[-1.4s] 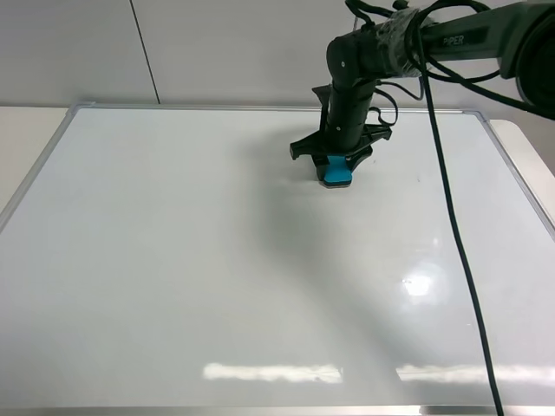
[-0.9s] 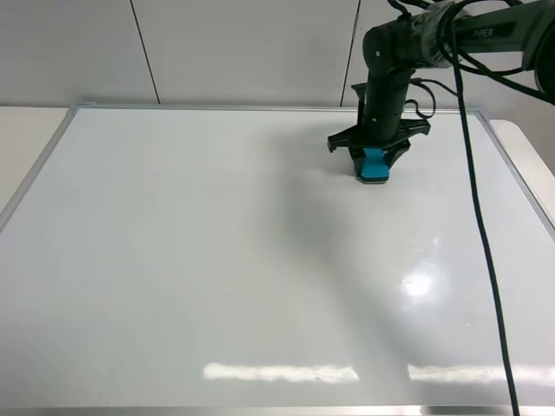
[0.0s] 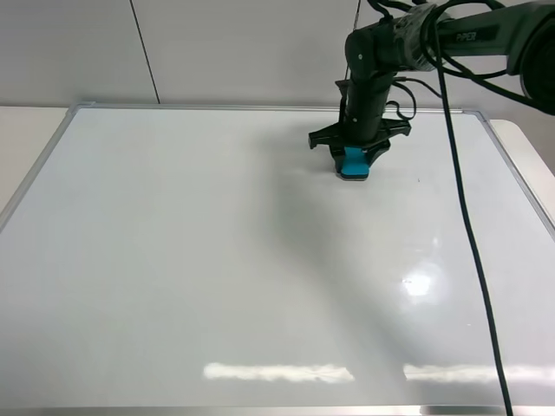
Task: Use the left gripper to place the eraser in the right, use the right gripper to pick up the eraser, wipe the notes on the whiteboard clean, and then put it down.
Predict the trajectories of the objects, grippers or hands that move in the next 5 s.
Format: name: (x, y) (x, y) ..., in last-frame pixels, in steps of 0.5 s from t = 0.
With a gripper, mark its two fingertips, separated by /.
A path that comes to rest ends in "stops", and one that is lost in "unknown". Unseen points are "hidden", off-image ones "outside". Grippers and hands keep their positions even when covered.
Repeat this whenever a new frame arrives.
blue eraser: (351, 160) (339, 158) (379, 159) (415, 192) (462, 216) (482, 226) (478, 231) (477, 236) stops
right gripper: (338, 166)/(369, 163) (326, 163)/(356, 161) (366, 164)/(396, 162) (401, 199)/(434, 195) (446, 228)/(482, 222) (464, 241)/(503, 235) (459, 247)/(501, 240) (454, 251)/(508, 241) (454, 228)/(531, 217) (464, 181)/(548, 177) outside

